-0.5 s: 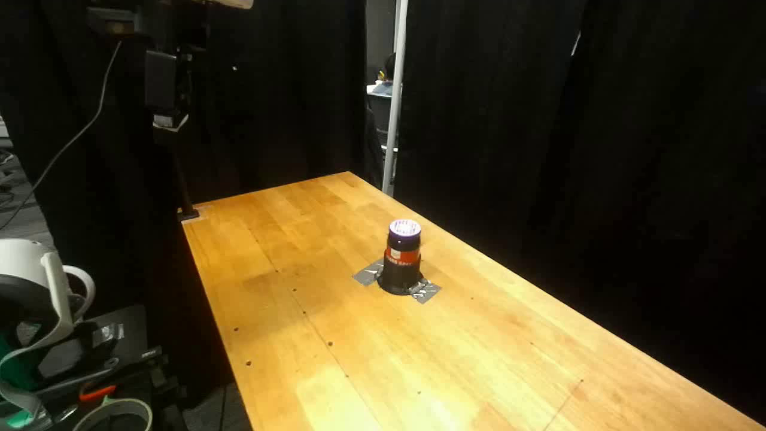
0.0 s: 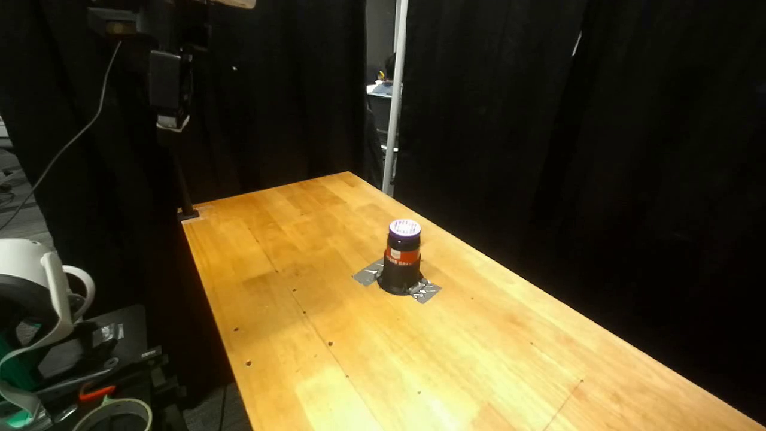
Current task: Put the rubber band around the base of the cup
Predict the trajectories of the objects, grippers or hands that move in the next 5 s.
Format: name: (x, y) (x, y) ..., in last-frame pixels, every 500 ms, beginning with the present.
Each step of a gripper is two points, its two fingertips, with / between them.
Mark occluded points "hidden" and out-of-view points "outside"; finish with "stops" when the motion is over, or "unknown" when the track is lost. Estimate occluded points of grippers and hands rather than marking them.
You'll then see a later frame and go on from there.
rubber band: (174, 123) (278, 164) (383, 205) (417, 210) (416, 215) (410, 226) (403, 235) (401, 240) (399, 252) (401, 261) hidden
gripper: (173, 144)/(181, 130) (298, 209)/(268, 188) (412, 231)/(368, 214) (440, 226)/(402, 209) (436, 230)/(401, 214) (428, 242)/(394, 225) (423, 250)/(386, 235) (419, 257)/(380, 243) (415, 268)/(381, 256) (410, 274)/(398, 270) (406, 274)/(401, 273)

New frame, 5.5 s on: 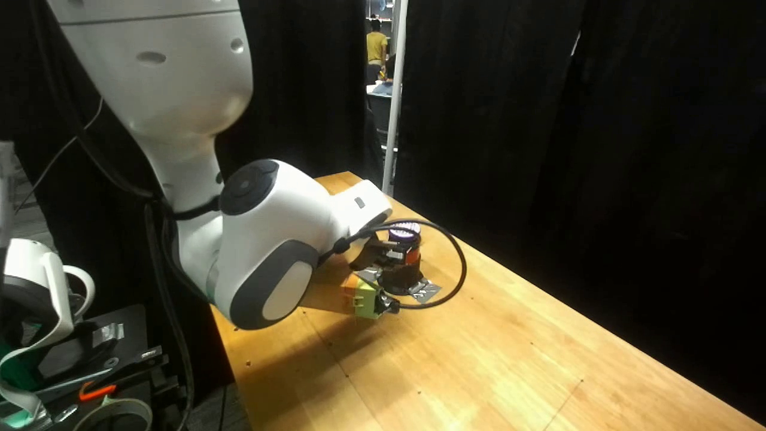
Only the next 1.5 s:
gripper: (392, 265)/(387, 265) (390, 261)/(385, 261) (402, 239)/(396, 239) (402, 252)/(398, 252)

